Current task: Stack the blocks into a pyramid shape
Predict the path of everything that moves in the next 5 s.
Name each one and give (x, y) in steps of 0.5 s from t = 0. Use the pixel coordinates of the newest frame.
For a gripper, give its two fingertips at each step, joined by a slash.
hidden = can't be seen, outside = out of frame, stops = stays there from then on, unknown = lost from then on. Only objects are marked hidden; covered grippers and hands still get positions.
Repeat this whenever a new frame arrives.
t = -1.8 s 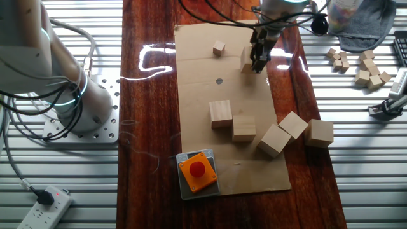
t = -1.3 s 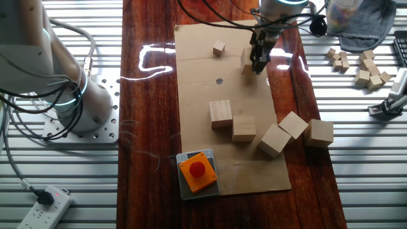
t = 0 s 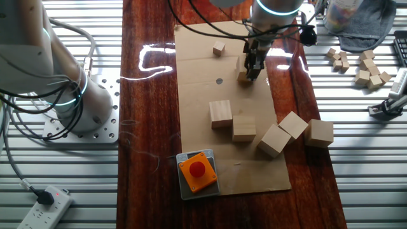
light wooden cube: (247, 68) (244, 68) (242, 69) (241, 69) (242, 68) (239, 68) (234, 69) (231, 70) (231, 71) (231, 71) (224, 70)
gripper: (249, 60)/(249, 76) (244, 62)/(244, 78) (244, 61)/(244, 77) (243, 61)/(243, 77) (244, 61)/(244, 77) (244, 61)/(244, 77) (237, 61)/(236, 77) (234, 64)/(232, 80) stops

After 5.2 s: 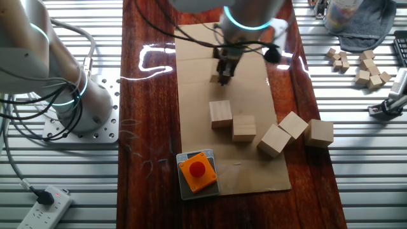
light wooden cube: (221, 70) (214, 74) (209, 78) (207, 82) stops
gripper: (225, 63)/(223, 80) (214, 67)/(212, 84) (210, 70)/(210, 87) (206, 74)/(207, 91) (207, 75)/(208, 91) (207, 75)/(208, 92) (207, 75)/(208, 92) (207, 72)/(209, 94) (207, 71)/(209, 94) (207, 68)/(209, 91) (207, 66)/(209, 89)

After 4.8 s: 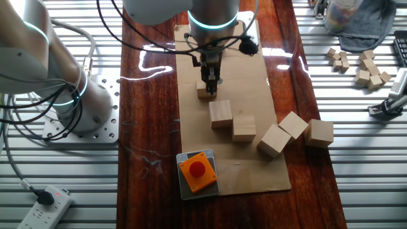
gripper: (208, 67)/(210, 90) (208, 65)/(210, 88) (210, 68)/(212, 85) (215, 79)/(216, 85) (219, 94)/(219, 94) (221, 101)/(222, 105) (219, 98)/(222, 110) (220, 92)/(226, 120) (220, 94)/(226, 122) (220, 98)/(226, 124) (220, 99)/(226, 124)

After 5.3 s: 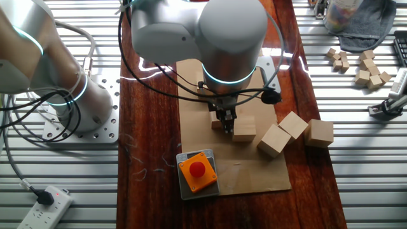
pinkish wooden cube: (221, 114) (220, 111) (220, 109) (219, 101) (220, 93) (225, 86) (231, 79) (235, 73) (234, 68) (232, 69) (233, 74)
gripper: (220, 100)/(226, 125) (221, 104)/(225, 123) (222, 103)/(225, 122) (220, 89)/(222, 108) (221, 81)/(224, 100) (229, 73)/(232, 92) (234, 66)/(237, 85) (236, 60)/(239, 79) (235, 56)/(237, 74) (234, 57)/(236, 74) (234, 63)/(236, 80)

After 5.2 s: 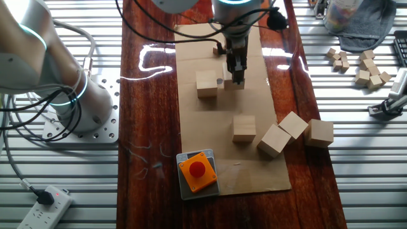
pinkish wooden cube: (233, 76) (233, 78) (231, 80) (231, 80) (231, 81) (230, 82) stops
gripper: (234, 64)/(237, 81) (234, 67)/(237, 84) (232, 67)/(234, 84) (232, 68)/(234, 85) (232, 71)/(234, 87) stops

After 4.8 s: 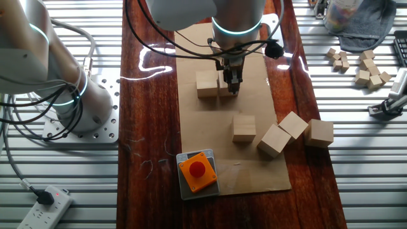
gripper: (230, 71)/(232, 89) (229, 71)/(232, 89) (229, 68)/(233, 91) (228, 62)/(233, 91) (232, 66)/(237, 97) (236, 77)/(242, 109) (241, 93)/(247, 126) (243, 101)/(250, 134) (243, 106)/(250, 138) (242, 112)/(248, 139) (243, 116)/(248, 139)

